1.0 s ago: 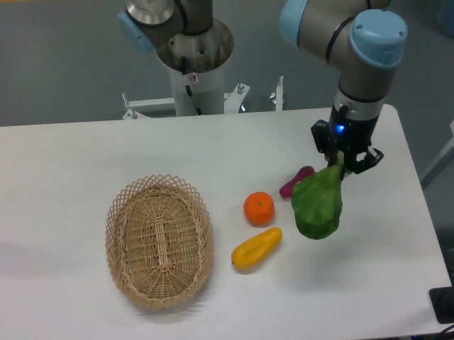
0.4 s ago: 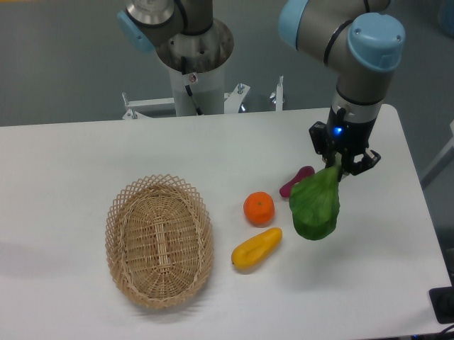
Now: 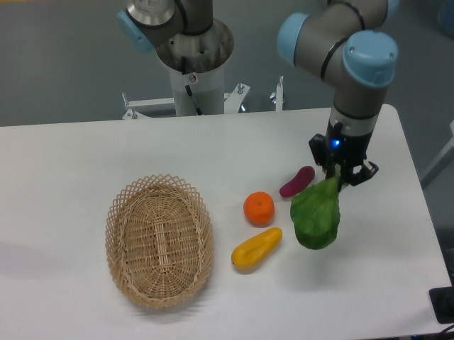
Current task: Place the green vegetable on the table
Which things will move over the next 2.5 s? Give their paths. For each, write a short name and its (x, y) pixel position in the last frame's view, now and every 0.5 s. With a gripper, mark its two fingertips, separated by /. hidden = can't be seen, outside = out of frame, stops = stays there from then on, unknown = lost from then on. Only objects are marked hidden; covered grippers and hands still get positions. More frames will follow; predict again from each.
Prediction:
green leafy bok choy: (318, 210) (324, 237) (327, 251) (330, 251) (333, 252) (336, 253)
gripper: (341, 187)/(328, 180) (347, 215)/(335, 208) (349, 230)/(337, 223) (365, 234)/(330, 214) (382, 231)/(345, 212) (397, 209)/(358, 187)

